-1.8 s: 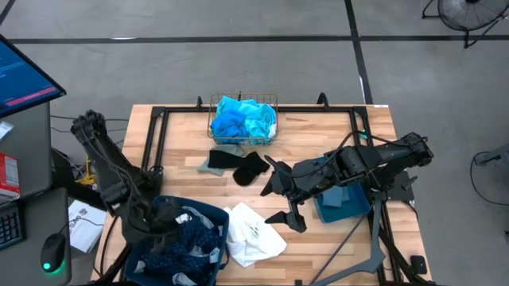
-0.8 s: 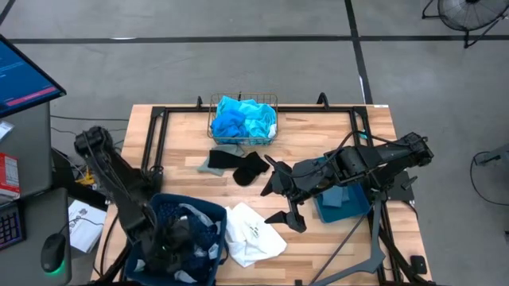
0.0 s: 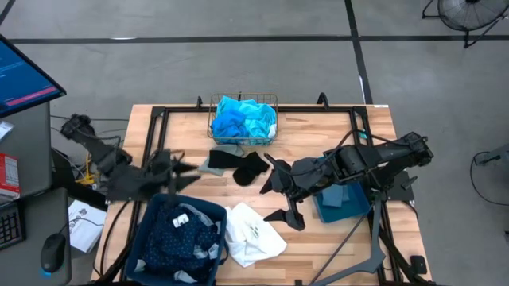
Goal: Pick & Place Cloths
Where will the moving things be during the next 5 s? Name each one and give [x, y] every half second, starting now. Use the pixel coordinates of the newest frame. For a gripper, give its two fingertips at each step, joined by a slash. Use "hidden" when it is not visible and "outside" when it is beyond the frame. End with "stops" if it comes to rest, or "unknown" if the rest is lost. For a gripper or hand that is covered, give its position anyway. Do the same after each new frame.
black socks: [241, 165] [241, 165] [241, 165] [240, 166] [238, 167] [237, 169] [230, 167] [224, 167] [226, 168] [234, 164] [296, 165]
robot's left gripper: [199, 168]/[201, 176] [223, 162]/[227, 170] [244, 173]/[248, 180] [245, 174]/[249, 180] [246, 179]/[248, 183] [249, 181]/[249, 181] [237, 167]/[237, 167] [228, 156]/[228, 156] [229, 156]/[229, 157] [228, 156]/[228, 156] [228, 156]/[228, 161]
robot's right gripper: [264, 220]/[260, 194] [263, 220]/[260, 194] [263, 219]/[260, 193] [264, 219]/[260, 193] [264, 219]/[260, 193] [263, 219]/[260, 193] [257, 203]/[256, 177] [233, 183]/[237, 160] [223, 163]/[233, 145] [236, 155]/[236, 154] [312, 137]/[312, 137]

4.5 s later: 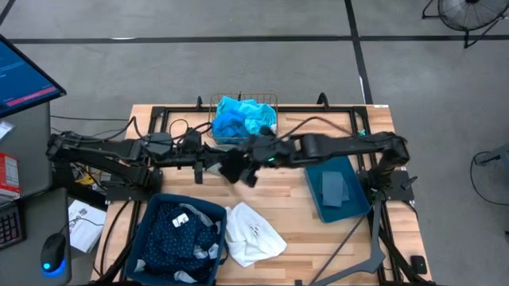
black socks: [234, 164] [296, 165] [318, 166] [335, 156] [332, 168] [328, 174] [325, 178] [327, 181] [329, 183] stops
robot's left gripper: [228, 156]/[228, 156] [228, 156]/[228, 161] [228, 156]/[228, 161] [228, 156]/[228, 161] [228, 156]/[228, 161] [228, 156]/[228, 161] [228, 156]/[228, 161] [228, 158]/[229, 163] [228, 160]/[229, 164] [226, 163]/[227, 168] [215, 164]/[218, 168]
robot's right gripper: [236, 155]/[236, 154] [312, 137]/[312, 137] [333, 141]/[333, 141] [357, 128]/[357, 128] [359, 141]/[359, 141] [346, 149]/[346, 149] [324, 167]/[324, 167] [332, 179]/[332, 179] [328, 185]/[335, 183] [321, 184]/[333, 177] [315, 184]/[327, 177]

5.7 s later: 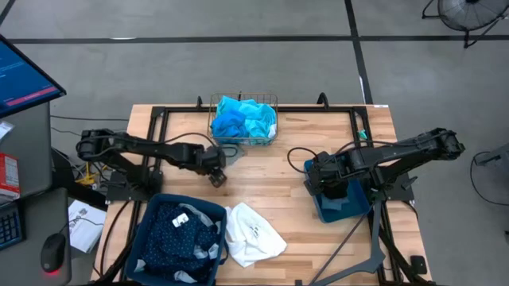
gray socks: [223, 160] [224, 162] [225, 165] [227, 168] [229, 169] [232, 170] [238, 167] [263, 164] [318, 176] [331, 184] [332, 189]
robot's left gripper: [212, 166]/[219, 173] [210, 168]/[218, 175] [217, 172]/[217, 172] [221, 162]/[221, 162] [227, 160]/[227, 160] [228, 162]/[228, 162] [229, 163]/[229, 163] [229, 164]/[230, 166] stops
robot's right gripper: [311, 184]/[323, 178] [311, 184]/[323, 178] [300, 185]/[310, 178] [269, 180]/[272, 168] [253, 172]/[257, 157] [233, 168]/[238, 153] [233, 164]/[235, 159] [271, 148]/[271, 148] [332, 160]/[332, 160] [349, 181]/[349, 181] [341, 191]/[342, 191]

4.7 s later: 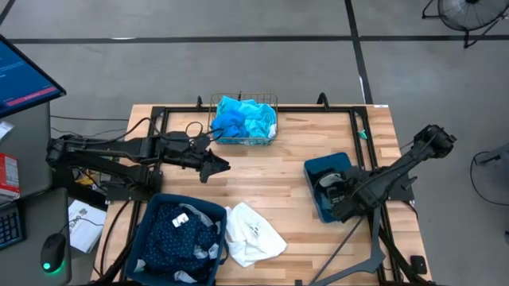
robot's left gripper: [229, 164]/[230, 167] [229, 163]/[230, 166] [229, 162]/[230, 166] [229, 161]/[231, 164] [229, 159]/[231, 162] [229, 161]/[231, 165] [236, 167]/[236, 173] [258, 194]/[256, 203] [260, 218]/[259, 228] [255, 227]/[253, 237] [251, 224]/[251, 225]
robot's right gripper: [348, 187]/[348, 187] [336, 192]/[339, 192] [326, 196]/[338, 192] [335, 185]/[337, 184] [331, 182]/[331, 182] [319, 185]/[321, 185] [319, 168]/[319, 168] stops

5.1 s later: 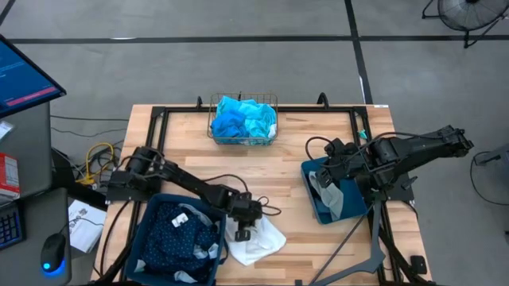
white cloth: [252, 235] [253, 218] [252, 214] [252, 214] [253, 215] [252, 214] [254, 197] [251, 155] [234, 104] [239, 118] [247, 126]
robot's left gripper: [251, 221]/[251, 221] [261, 178]/[261, 179] [261, 190]/[259, 200] [268, 205]/[265, 221] [262, 212]/[261, 226] [258, 210]/[258, 218] [266, 201]/[266, 201] [259, 142]/[259, 142] [236, 88]/[236, 88] [251, 114]/[251, 114] [255, 128]/[257, 131]

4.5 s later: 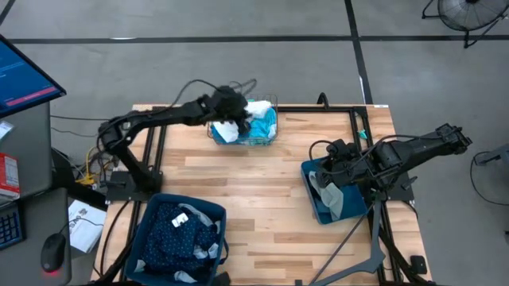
robot's left gripper: [251, 114]/[251, 114] [255, 128]/[257, 131] [242, 103]/[246, 108] [227, 127]/[227, 127] [229, 121]/[229, 121] [224, 106]/[224, 106] [167, 100]/[167, 100] [175, 121]/[175, 121] [191, 135]/[191, 135] [193, 147]/[193, 147] [189, 145]/[189, 145]
robot's right gripper: [315, 163]/[319, 160] [315, 163]/[319, 160] [315, 163]/[319, 161] [315, 163]/[319, 160] [315, 159]/[319, 157] [314, 159]/[317, 157] [299, 146]/[300, 143] [321, 131]/[321, 131] [321, 145]/[321, 145] [321, 148]/[321, 148] [319, 150]/[319, 150]

